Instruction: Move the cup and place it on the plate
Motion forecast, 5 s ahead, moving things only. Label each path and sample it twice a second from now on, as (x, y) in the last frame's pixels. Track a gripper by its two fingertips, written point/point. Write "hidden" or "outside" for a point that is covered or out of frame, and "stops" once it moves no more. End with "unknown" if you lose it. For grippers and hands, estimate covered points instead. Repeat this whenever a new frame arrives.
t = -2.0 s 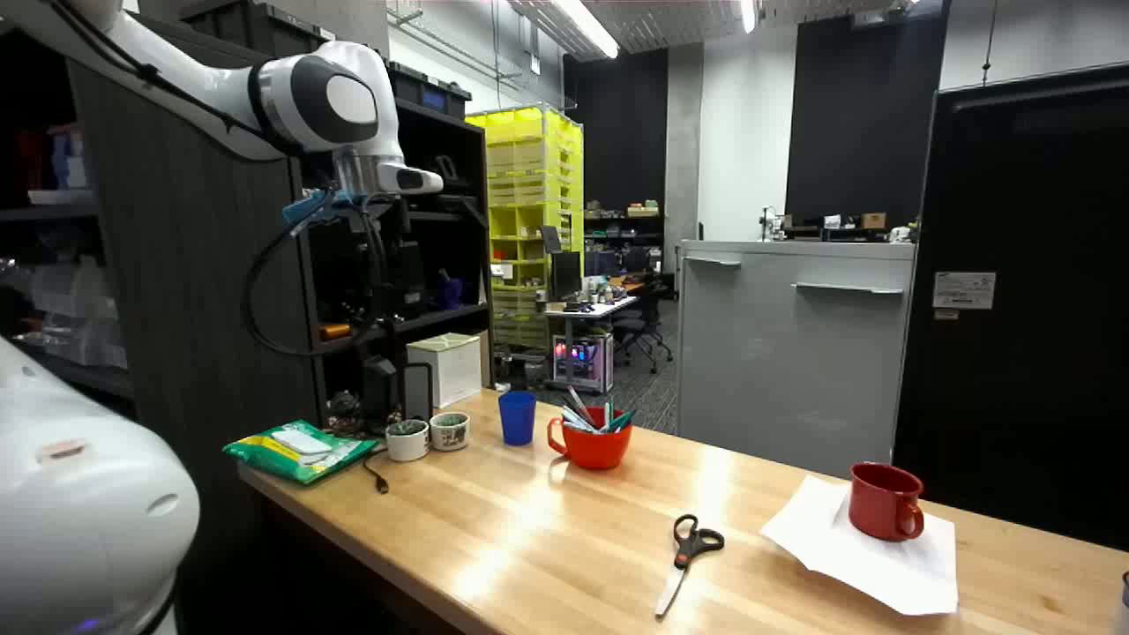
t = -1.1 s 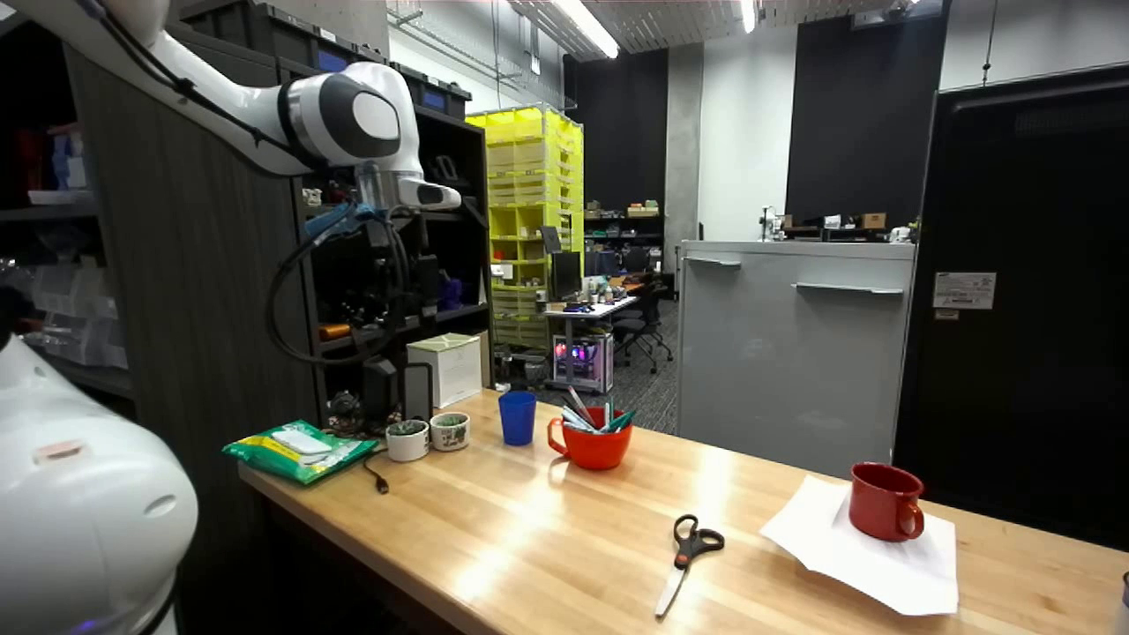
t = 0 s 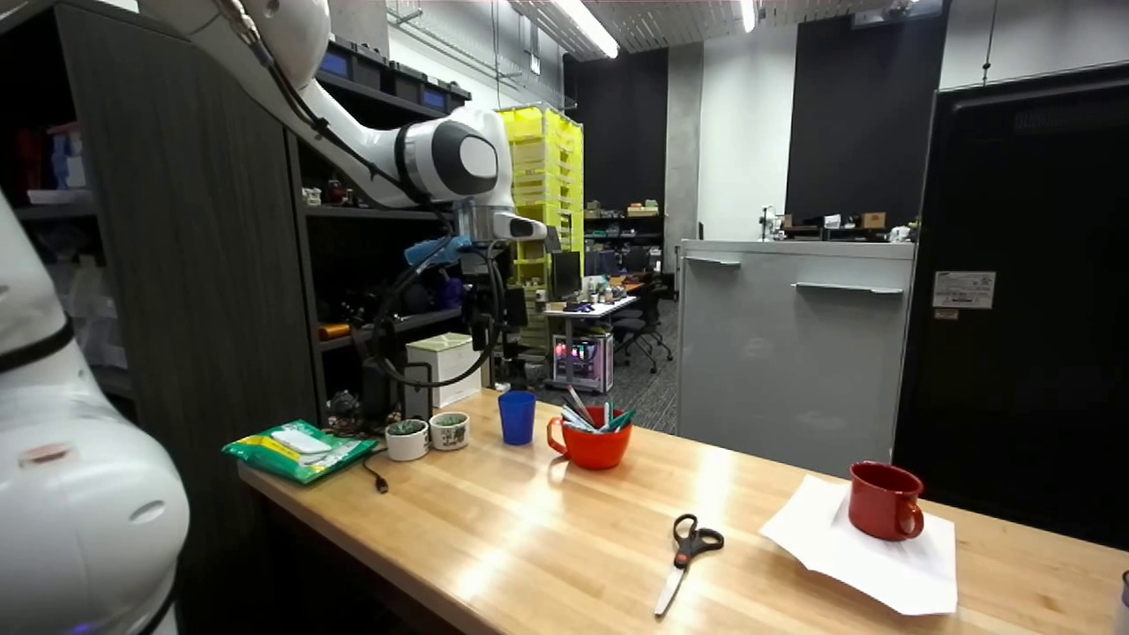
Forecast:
gripper: (512, 360)/(482, 352) (518, 365)/(489, 358) (550, 376)/(513, 372) (585, 394)/(547, 388) (610, 403)/(572, 397) (611, 406)/(573, 400) (619, 429)/(581, 421) (627, 432)/(591, 424) (637, 437)/(601, 429) (641, 445)/(607, 438) (629, 441)/(613, 437)

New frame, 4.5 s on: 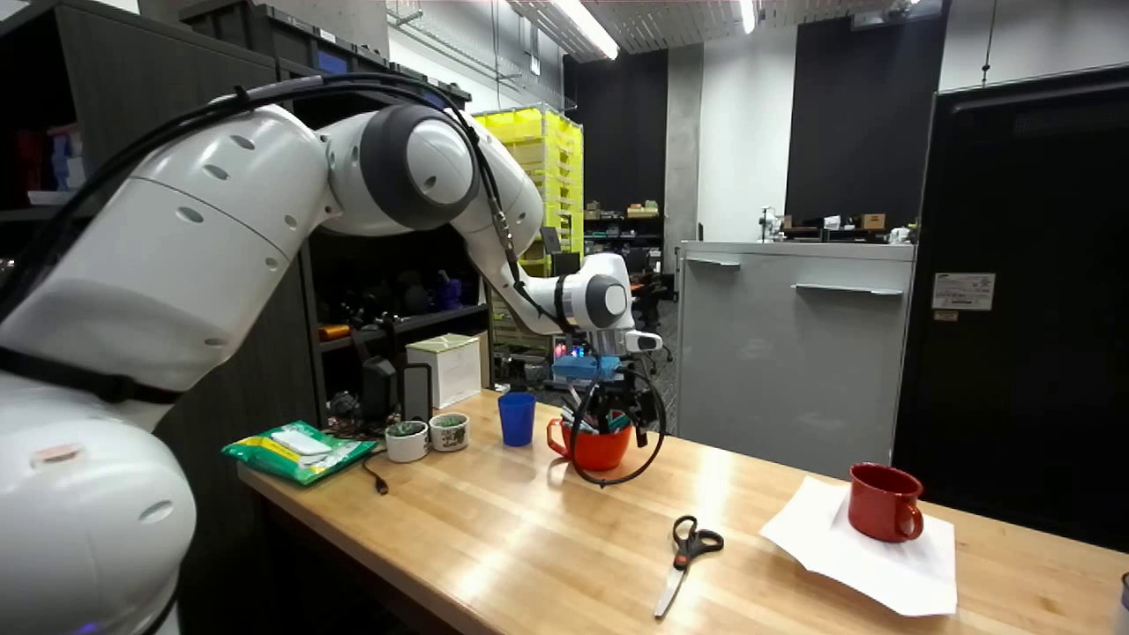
gripper: (642, 445)/(607, 438) (630, 442)/(613, 438) (628, 438)/(615, 434) (626, 433)/(616, 430) (618, 431)/(610, 428) (613, 428)/(607, 426) (610, 429)/(606, 427) (616, 435)/(594, 427) (620, 447)/(586, 435) (614, 460)/(588, 451) (606, 457)/(599, 455)

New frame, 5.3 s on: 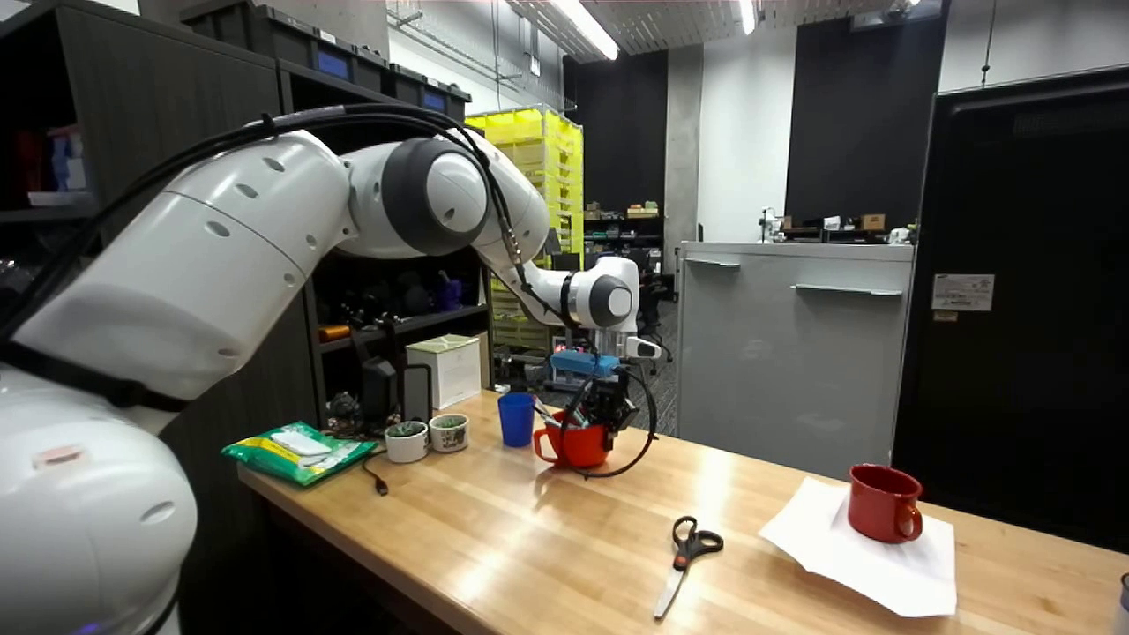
wide red-orange cup holding pens: (575, 439) (588, 424) (612, 400) (660, 392) (717, 425) (774, 462) (789, 487) (786, 496) (791, 504) (798, 513) (805, 520)
gripper: (608, 448)/(604, 447) (618, 432)/(616, 431) (646, 406)/(643, 405) (689, 402)/(686, 401) (768, 441)/(765, 439) (818, 491)/(814, 488) (831, 523)/(828, 520) (819, 526)/(816, 523) (835, 563)/(832, 559) (841, 559)/(827, 546) (842, 528)/(803, 496)

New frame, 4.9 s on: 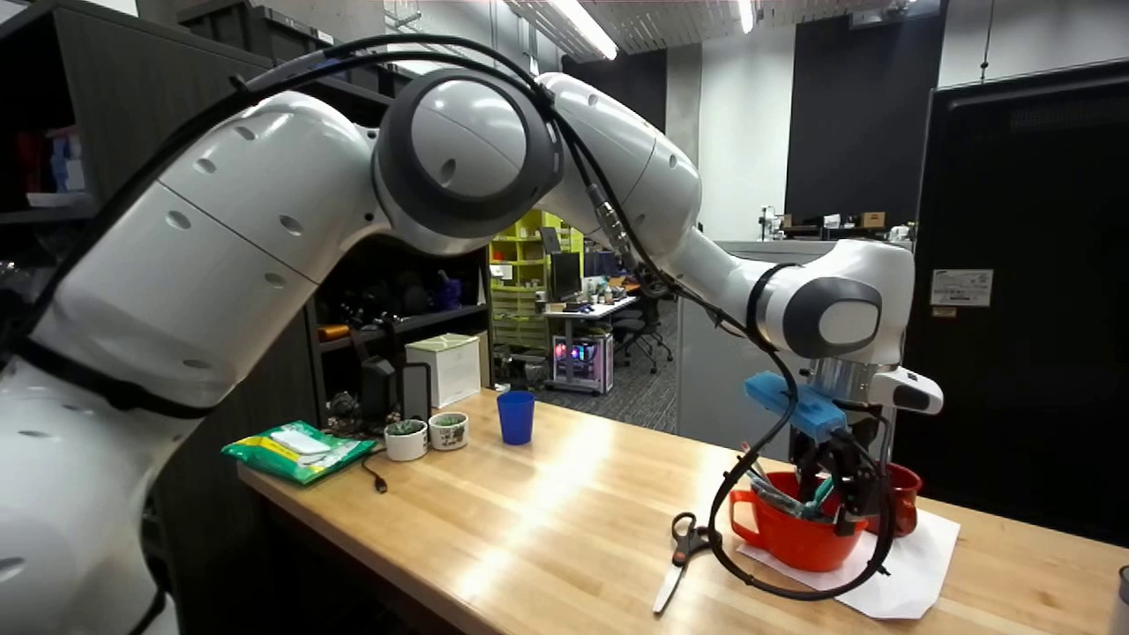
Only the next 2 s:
gripper: (842, 535)/(806, 504) (824, 442)/(768, 426) (740, 378)/(688, 375) (654, 375)/(606, 367) (637, 373)/(590, 364)

